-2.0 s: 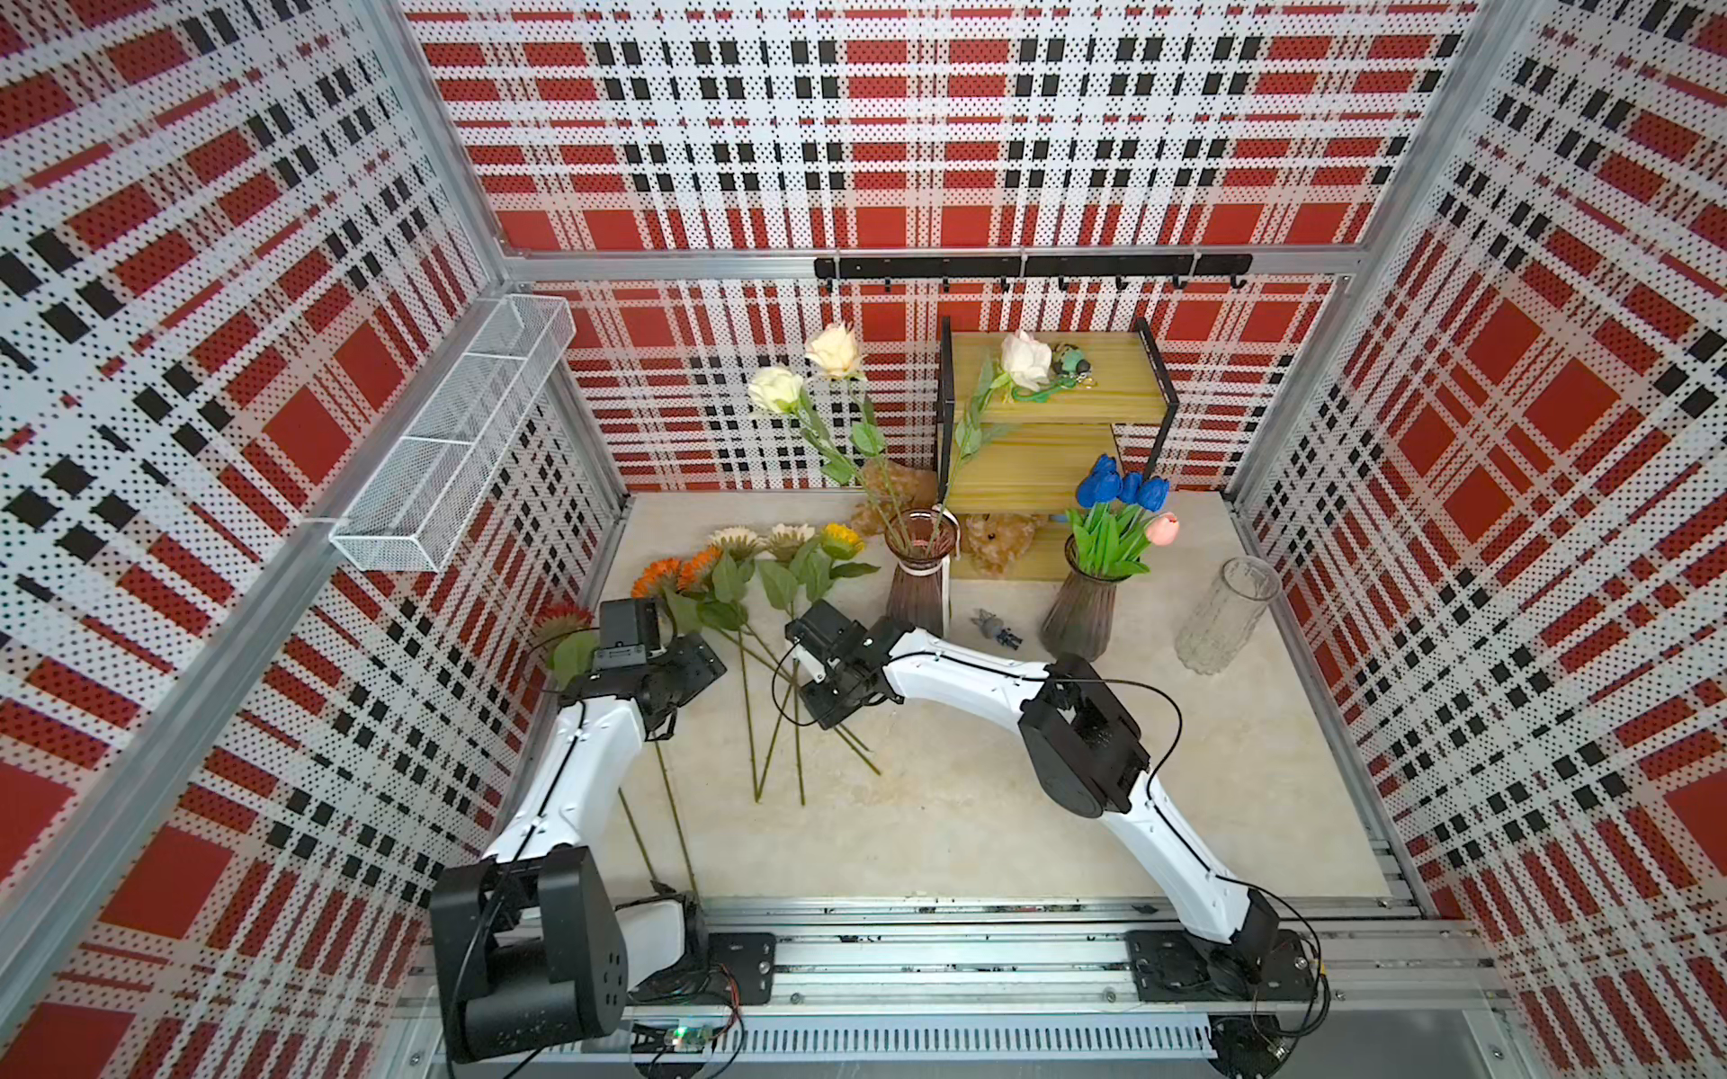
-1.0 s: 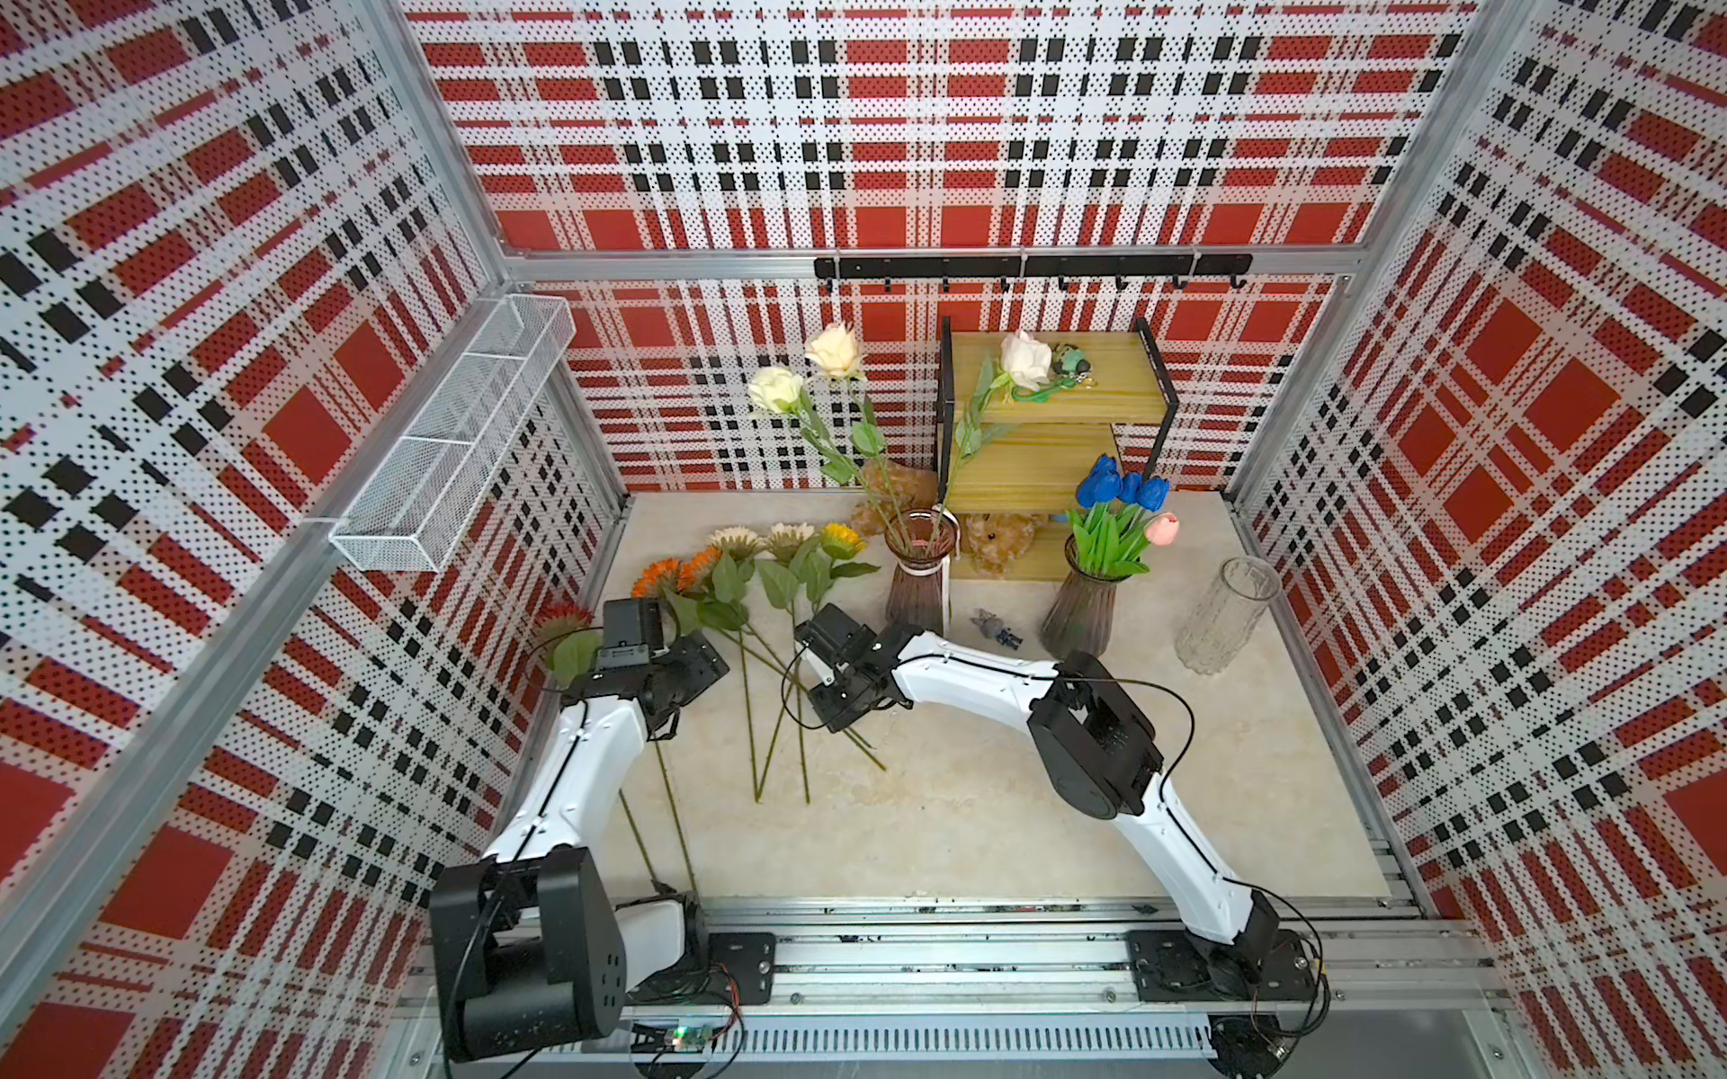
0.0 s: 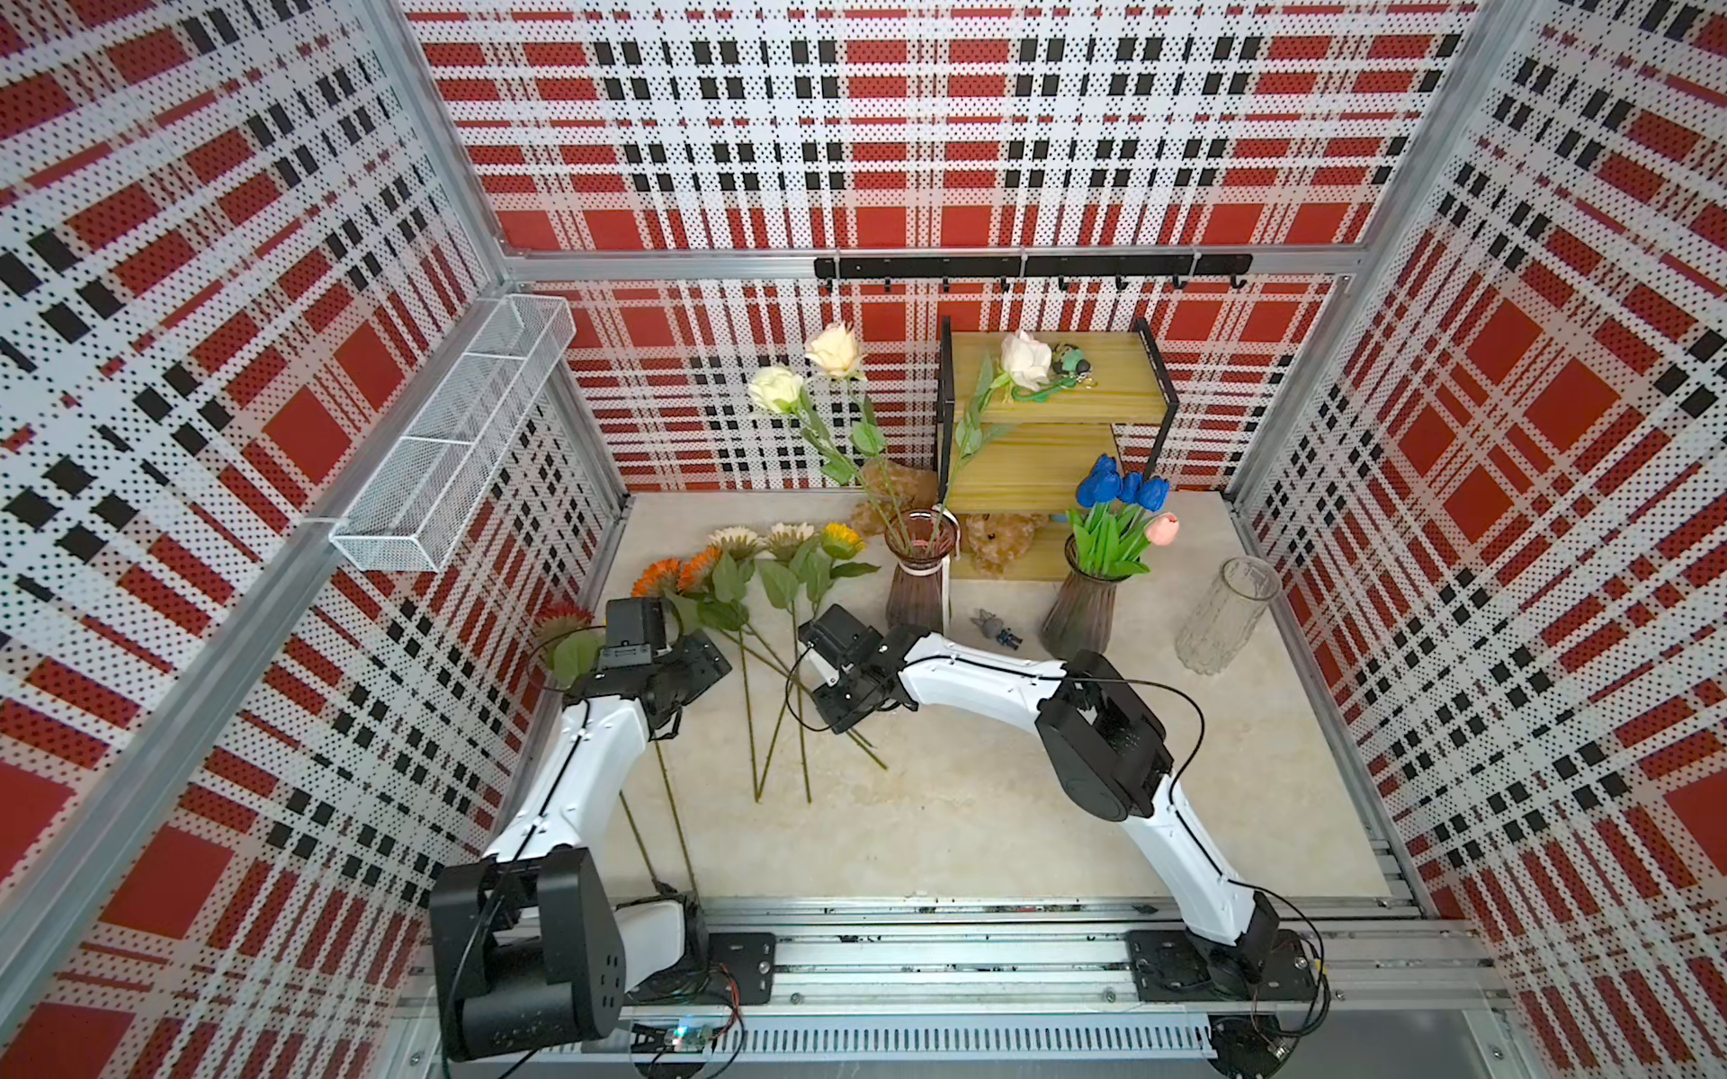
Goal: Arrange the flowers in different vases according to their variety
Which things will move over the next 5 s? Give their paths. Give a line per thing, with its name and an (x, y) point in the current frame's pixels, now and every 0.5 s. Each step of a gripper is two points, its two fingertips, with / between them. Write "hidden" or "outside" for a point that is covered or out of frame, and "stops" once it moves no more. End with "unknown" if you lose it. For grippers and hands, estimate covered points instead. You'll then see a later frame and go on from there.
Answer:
robot's left gripper: (679, 692)/(721, 657) (682, 694)/(724, 659) (682, 695)/(724, 661) (682, 695)/(724, 661) (682, 696)/(724, 662) (682, 696)/(724, 662) (682, 696)/(724, 662) (682, 697)/(724, 662) (689, 715)/(731, 681) (704, 723)/(741, 692) (728, 731)/(760, 709)

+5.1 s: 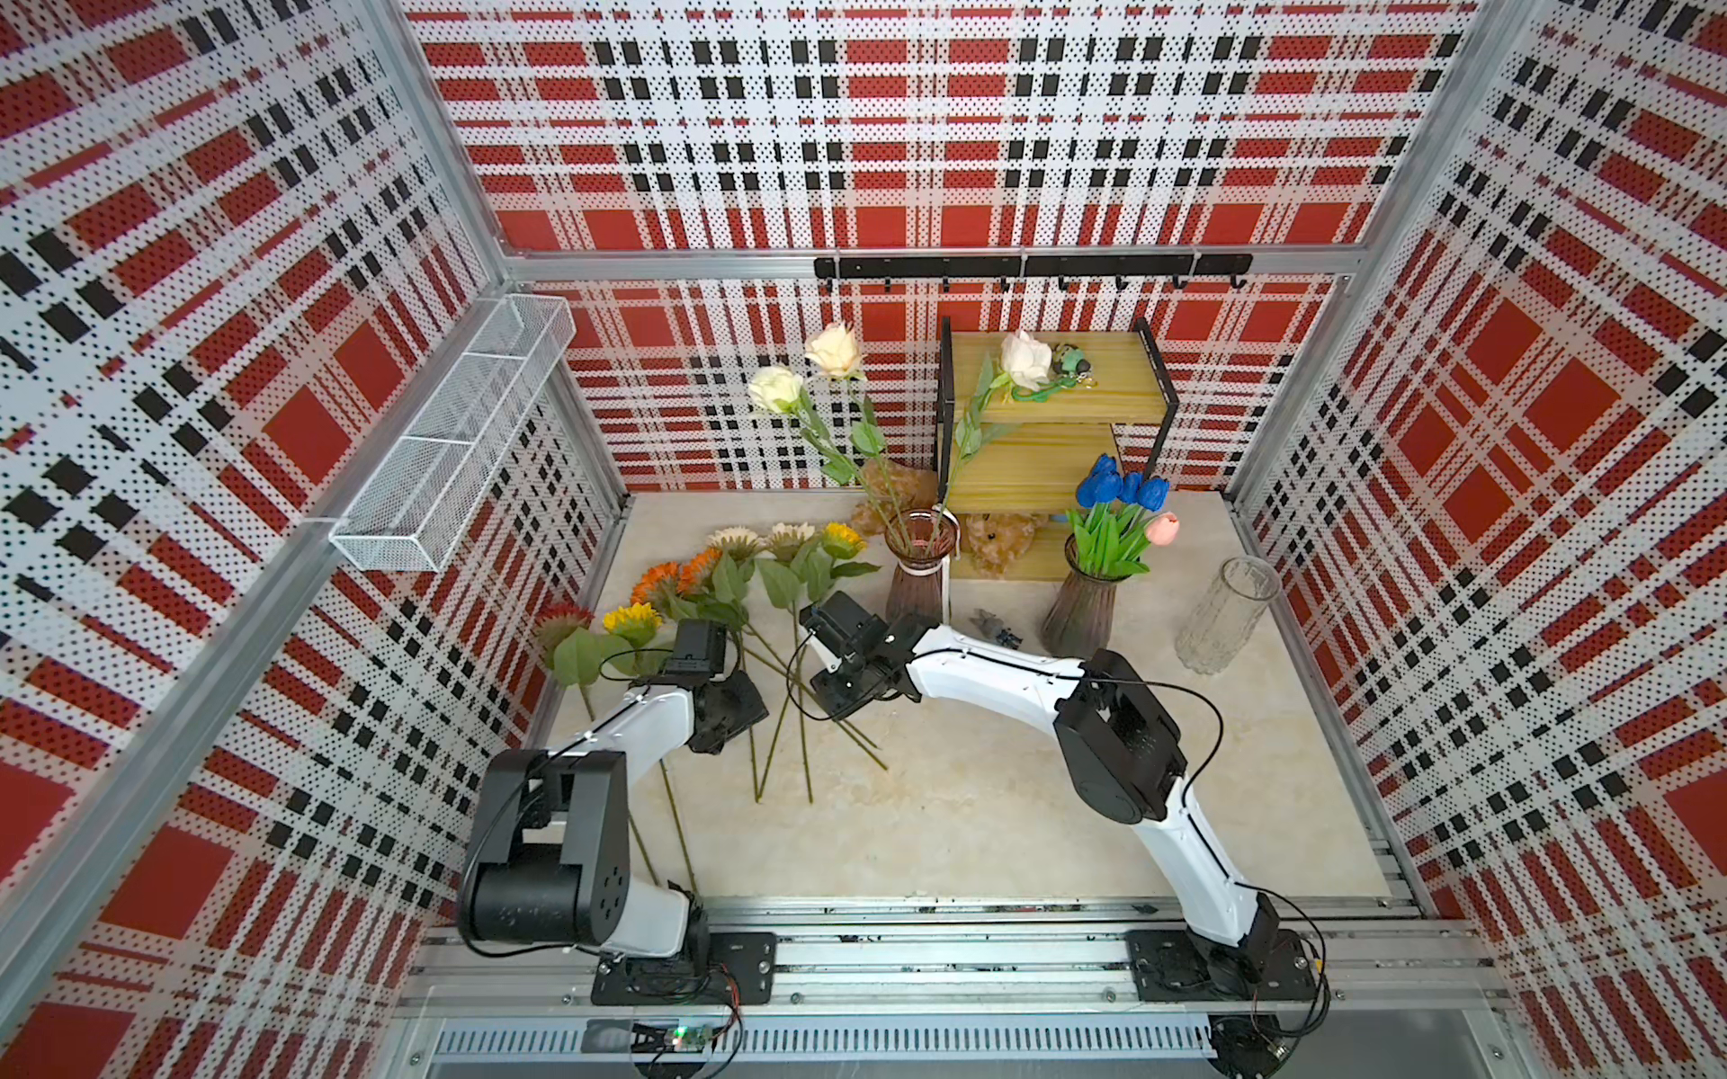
orange gerbera: (739, 653) (739, 653) (737, 653) (737, 653) (739, 647) (739, 538) (778, 427) (901, 346) (1225, 278) (1363, 341) (1365, 371)
cream gerbera: (742, 642) (742, 642) (731, 642) (731, 639) (734, 637) (706, 566) (684, 503) (677, 455) (708, 406) (706, 401) (726, 409)
second orange gerbera: (766, 647) (766, 647) (764, 647) (764, 645) (766, 639) (777, 605) (831, 620) stops
robot's left gripper: (733, 726)/(760, 708) (745, 718)/(752, 714) (746, 712)/(749, 710) (746, 706)/(749, 705) (746, 696)/(749, 695) (737, 666)/(740, 665) (750, 636)/(754, 635) (738, 614)/(742, 612) (768, 578)/(772, 577) stops
robot's right gripper: (823, 701)/(837, 692) (817, 707)/(839, 693) (812, 712)/(833, 698) (822, 701)/(825, 699) (822, 682)/(825, 680) (811, 634)/(815, 632) (863, 589)/(868, 587) (947, 542)/(952, 540) (1184, 506)/(1190, 507) (1290, 531)/(1296, 533) (1287, 532)/(1292, 534)

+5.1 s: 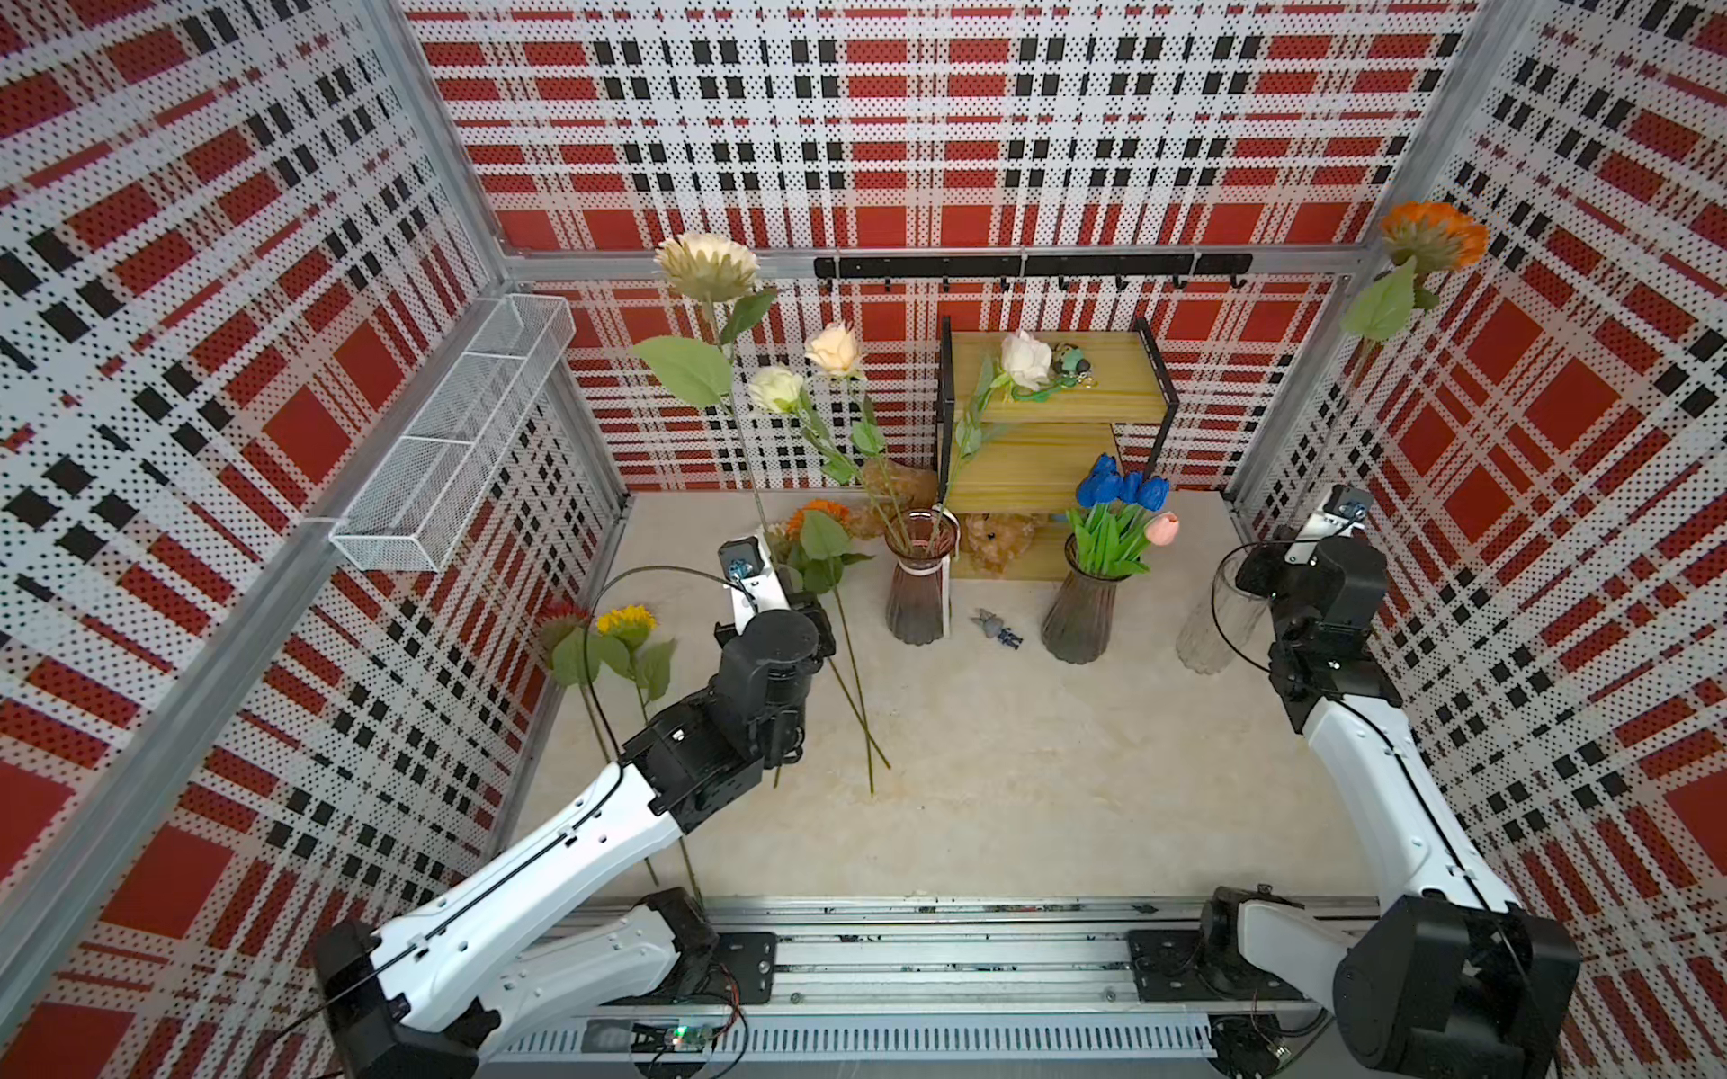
orange gerbera: (1365, 375) (1306, 353) (988, 442) (872, 583) (894, 704) (902, 725) (906, 736) (902, 729) (1024, 543) (1156, 401) (1288, 375)
cream gerbera: (729, 410) (710, 421) (661, 432) (647, 424) (663, 431) (661, 432) (659, 432) (666, 432) (678, 432) (699, 426) (741, 411)
robot's left gripper: (780, 576)/(784, 575) (776, 573)/(780, 572) (736, 578)/(740, 577) (724, 576)/(728, 575) (730, 578)/(733, 577) (731, 578)/(734, 577) (733, 578)/(737, 577) (736, 579)/(740, 578) (735, 579)/(739, 578) (786, 579)/(790, 578) (817, 568)/(821, 568)
robot's right gripper: (1281, 531)/(1286, 533) (1237, 533)/(1242, 534) (1055, 595)/(1059, 593) (969, 723)/(973, 720) (984, 788)/(990, 782) (965, 787)/(995, 759) (936, 784)/(954, 762) (937, 758)/(939, 755) (945, 617)/(949, 614) (1218, 494)/(1224, 494) (1325, 474)/(1331, 475)

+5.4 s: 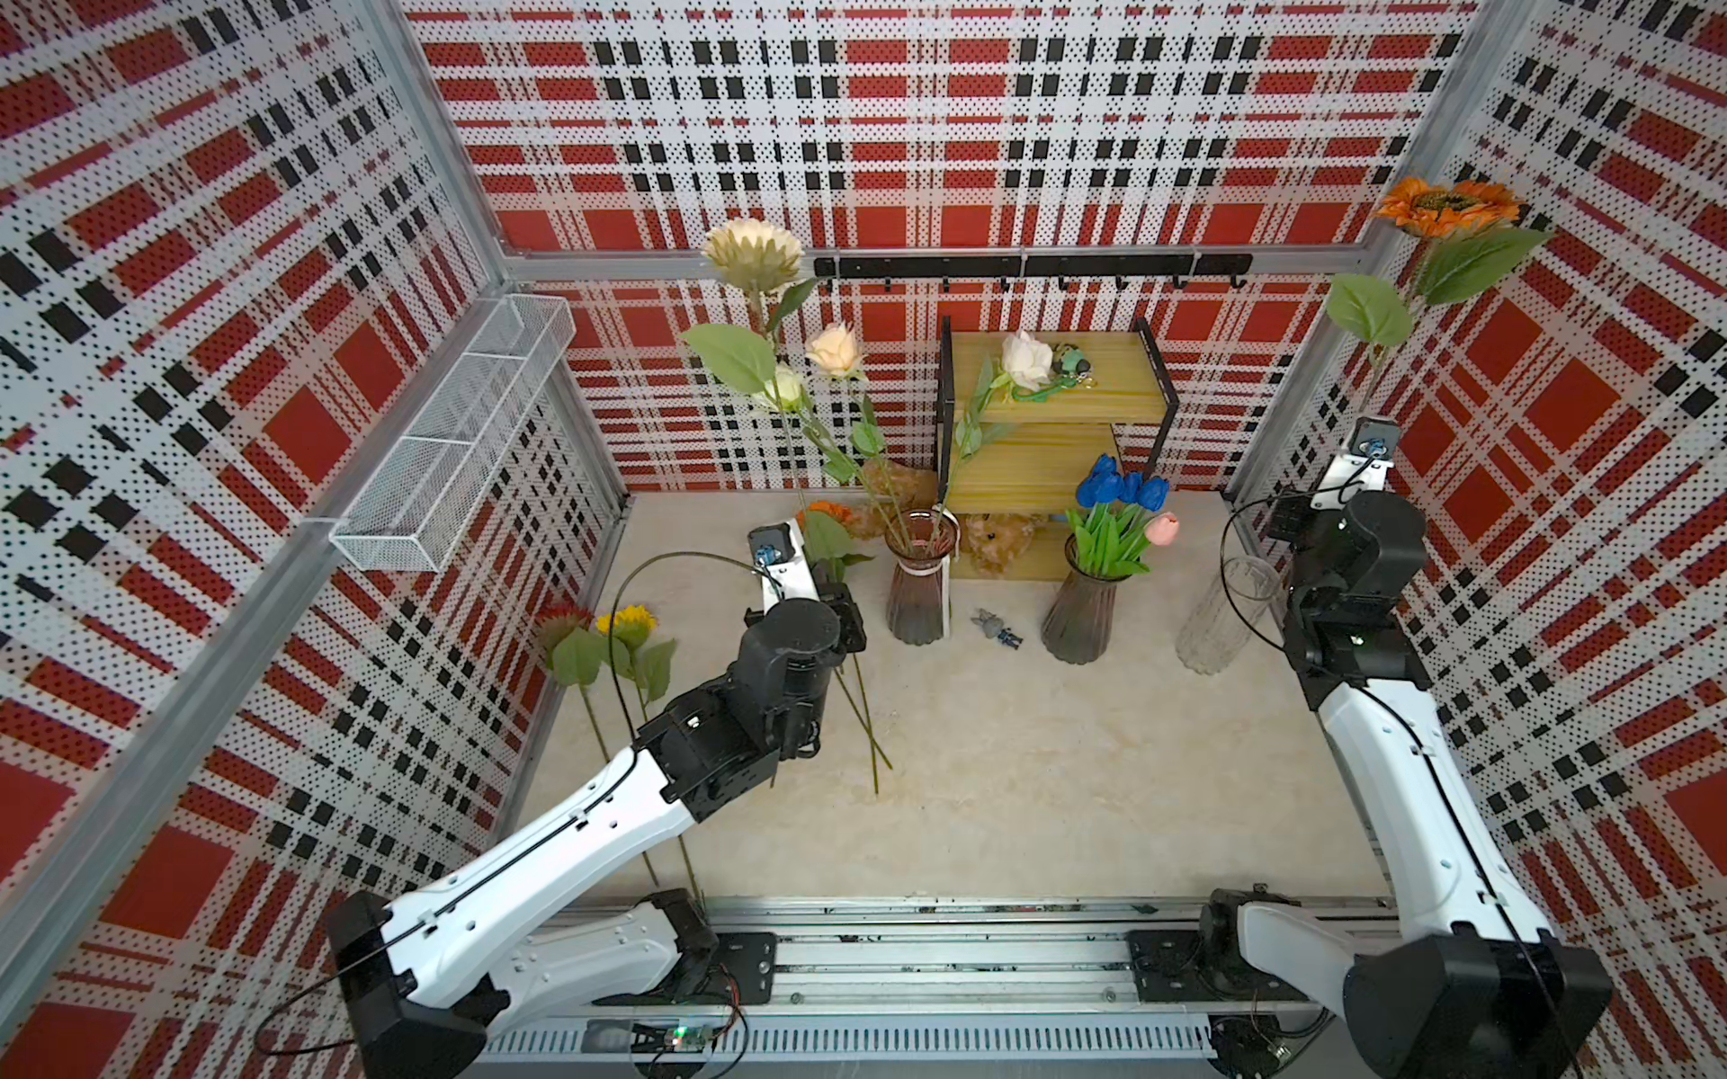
orange gerbera: (1384, 356) (1371, 364) (1349, 394) (1287, 494) stops
cream gerbera: (772, 399) (799, 410) (815, 413) (839, 397) (924, 400) (978, 402) (984, 401) (991, 396) (1151, 336) (1322, 322) (1348, 348)
robot's left gripper: (820, 567)/(824, 566) (841, 573)/(845, 573) (865, 572)/(869, 572) (880, 566)/(884, 566) (929, 578)/(933, 579) (956, 580)/(960, 581) (958, 582)/(962, 583) (947, 582)/(979, 589) (840, 560)/(902, 565) (754, 620)/(803, 612) (803, 634)/(840, 630)
robot's right gripper: (1334, 461)/(1339, 462) (1312, 458)/(1317, 459) (1295, 484)/(1299, 485) (1268, 487)/(1333, 505) (1077, 478)/(1122, 467) (979, 544)/(1007, 532) (963, 527)/(983, 518) (945, 510)/(947, 509) (1038, 455)/(1042, 454) (1257, 426)/(1263, 426) (1272, 459)/(1278, 460)

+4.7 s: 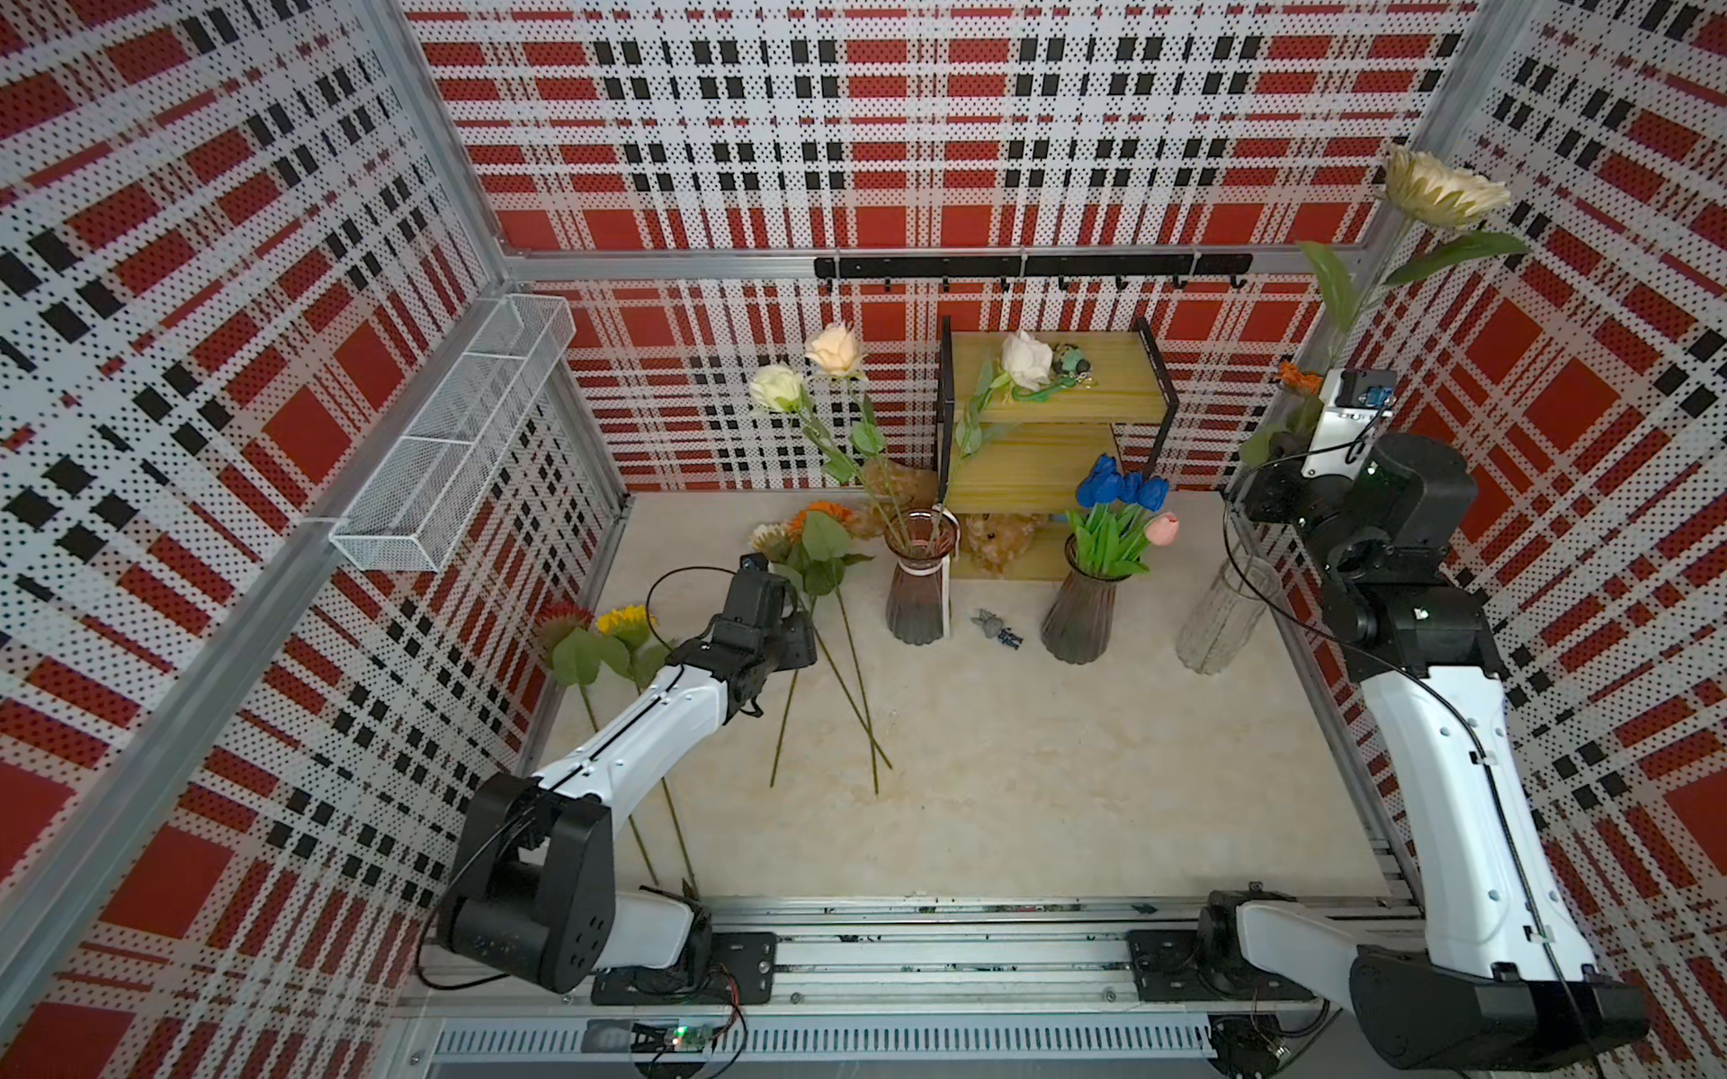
cream gerbera: (1368, 329) (1357, 348) (1379, 357) (1395, 373) (1414, 380) (1441, 370) (1409, 415) (1379, 454) (1352, 483) (1325, 513) (1328, 513)
second orange gerbera: (842, 623) (842, 623) (842, 623) (844, 623) (850, 623) (850, 623) (850, 623) (850, 621) (848, 615) (847, 610) (823, 577)
robot's left gripper: (763, 639)/(808, 632) (819, 644)/(854, 641) (842, 638)/(864, 636) (854, 633)/(854, 633) (853, 589)/(853, 589) (838, 594)/(839, 594) (836, 614)/(855, 613) (827, 642)/(873, 639) (841, 636)/(874, 634) (854, 623)/(856, 623) (799, 598)/(801, 598)
robot's right gripper: (1275, 438)/(1281, 439) (1285, 459)/(1291, 460) (1310, 459)/(1316, 459) (1314, 465)/(1321, 466) (1320, 467)/(1326, 468) (1334, 446)/(1340, 448) (1329, 462)/(1335, 464) (1280, 497)/(1336, 515) (1292, 483)/(1362, 504) (1227, 464)/(1303, 472) (1111, 506)/(1172, 505)

